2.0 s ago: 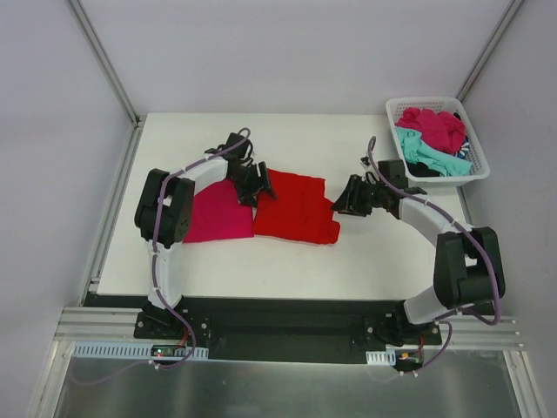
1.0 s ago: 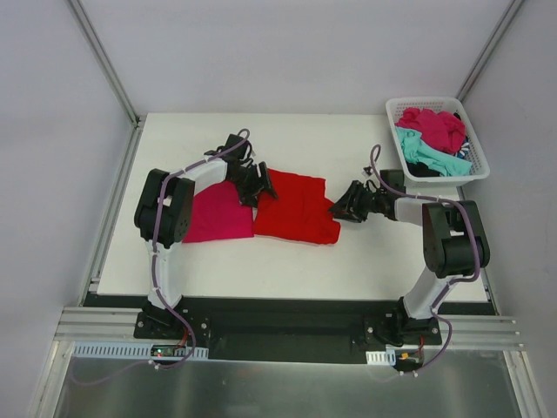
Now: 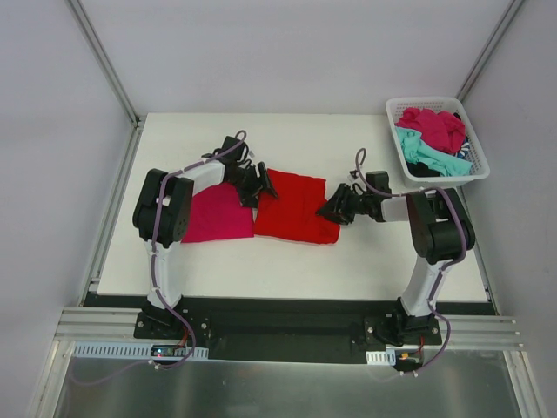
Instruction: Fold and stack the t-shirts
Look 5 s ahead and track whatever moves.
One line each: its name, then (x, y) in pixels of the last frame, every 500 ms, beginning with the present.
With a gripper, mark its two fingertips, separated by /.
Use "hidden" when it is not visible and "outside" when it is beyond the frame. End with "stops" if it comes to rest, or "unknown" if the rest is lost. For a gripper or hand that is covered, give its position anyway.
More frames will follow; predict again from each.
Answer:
red folded t-shirt: (295, 207) (292, 208) (292, 209) (293, 204) (294, 203) (298, 208) (296, 208) (299, 209) (302, 208) (300, 204) (284, 197)
robot's left gripper: (264, 206)/(279, 196) (269, 205)/(270, 204) (267, 204)/(268, 204) (268, 198)/(268, 198) (271, 197)/(271, 197) (269, 210)/(278, 205) (257, 212)/(268, 208) (268, 215)/(278, 209) (289, 211)/(290, 210) (279, 194)/(280, 194) (266, 192)/(267, 192)
robot's right gripper: (316, 212)/(321, 217) (313, 215)/(313, 215) (316, 215)/(316, 215) (314, 195)/(314, 195) (315, 200)/(315, 200) (317, 203)/(317, 203) (318, 203)/(318, 203) (318, 203)/(318, 203) (318, 203)/(318, 203) (316, 201)/(316, 201) (294, 196)/(294, 196)

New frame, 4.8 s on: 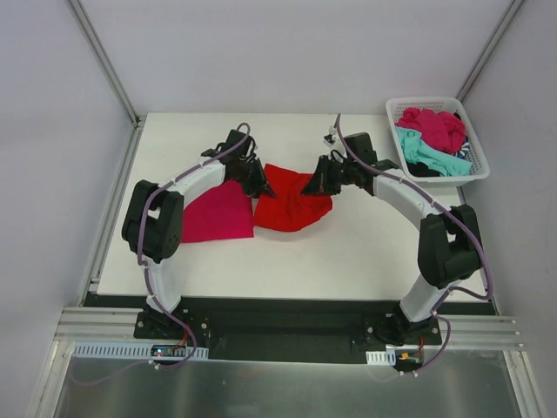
red folded t-shirt: (292, 199) (270, 193) (250, 193) (230, 195) (220, 203) (216, 207) (215, 202) (216, 205) stops
robot's left gripper: (273, 196)/(274, 195) (248, 183)/(249, 183) (232, 187)/(233, 186) (206, 190)/(207, 189) (197, 195)/(198, 194) (194, 204)/(195, 203) (191, 189)/(192, 188) (194, 199)/(195, 198) (191, 210)/(200, 201) (170, 190)/(187, 176) (217, 205)/(232, 190)
robot's right gripper: (302, 193)/(302, 193) (283, 193)/(284, 193) (268, 192)/(268, 192) (256, 194)/(256, 194) (241, 203)/(241, 203) (238, 208)/(238, 208) (236, 202)/(236, 202) (240, 205)/(240, 205) (237, 206)/(248, 207) (256, 199)/(270, 200) (252, 193)/(266, 193)

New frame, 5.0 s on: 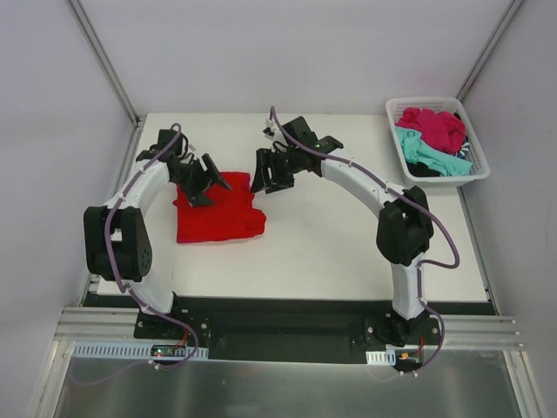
robot's left gripper: (214, 201)/(230, 187) (213, 211)/(226, 195) (202, 204)/(212, 190) (202, 205)/(205, 202) (195, 211)/(198, 207) (186, 213)/(189, 209) (185, 196)/(188, 191) (192, 211)/(196, 206) (194, 217)/(197, 212) (183, 220)/(187, 216) (171, 228)/(176, 224)
robot's right gripper: (252, 192)/(266, 191) (250, 194)/(263, 193) (231, 195)/(235, 195) (226, 202)/(231, 203) (239, 214)/(243, 215) (269, 200)/(274, 201) (238, 198)/(243, 198) (234, 215)/(239, 215) (245, 232)/(251, 231) stops

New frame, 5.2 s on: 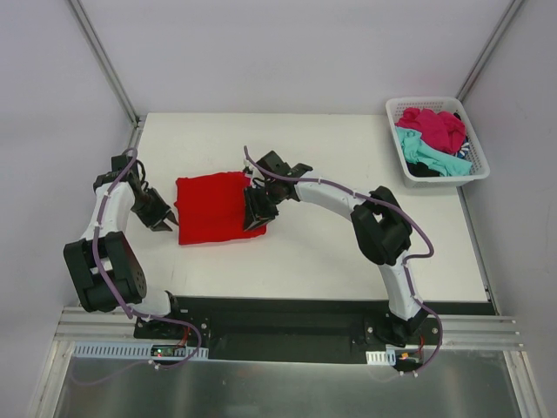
robot's left gripper: (172, 227)/(177, 223) (177, 227)/(182, 223) (184, 225)/(184, 225) (185, 225)/(185, 224) (186, 224)/(186, 224) (186, 224)/(186, 224) (186, 224)/(186, 224) (186, 224)/(187, 224) (187, 226)/(189, 224) (187, 229)/(191, 224) (192, 236)/(196, 231)
robot's right gripper: (245, 229)/(250, 228) (245, 226)/(251, 226) (247, 225)/(253, 224) (241, 223)/(247, 223) (243, 225)/(243, 225) (247, 224)/(247, 224) (253, 221)/(253, 221) (261, 219)/(261, 219) (262, 220)/(267, 220) (259, 221)/(265, 220) (259, 227)/(264, 227)

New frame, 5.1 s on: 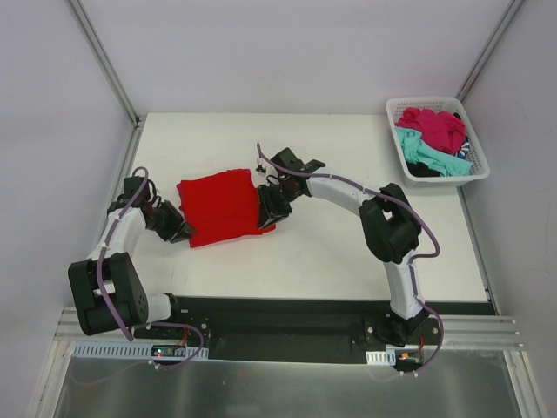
robot's right gripper: (259, 227)/(263, 226) (259, 225)/(263, 224) (261, 228)/(265, 227) (258, 227)/(262, 226) (264, 231)/(268, 231) (259, 227)/(262, 227) (252, 230)/(255, 230) (259, 233)/(259, 233) (265, 222)/(265, 222) (267, 221)/(267, 221) (269, 233)/(274, 233)

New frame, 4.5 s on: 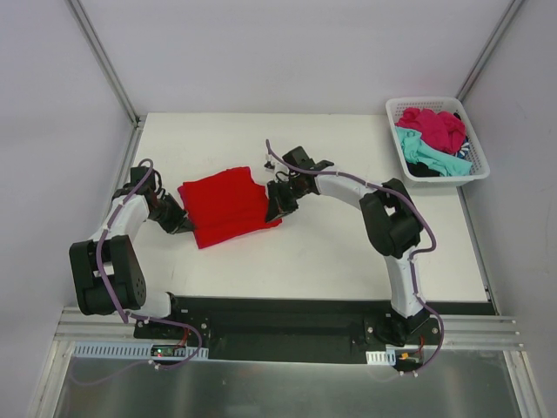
robot's left gripper: (195, 227)/(195, 226) (195, 227)/(195, 227) (192, 225)/(196, 221) (204, 208)/(212, 201) (221, 228)/(228, 220) (199, 227)/(206, 218) (190, 214)/(198, 205) (171, 213)/(180, 204) (159, 218)/(169, 209) (181, 213)/(190, 205) (215, 195)/(223, 189)
robot's right gripper: (267, 221)/(267, 221) (269, 233)/(274, 233) (263, 225)/(268, 225) (252, 205)/(257, 204) (241, 224)/(245, 223) (261, 214)/(265, 214) (256, 205)/(260, 205) (243, 214)/(247, 213) (243, 218)/(249, 216) (246, 219)/(252, 218) (270, 196)/(277, 195)

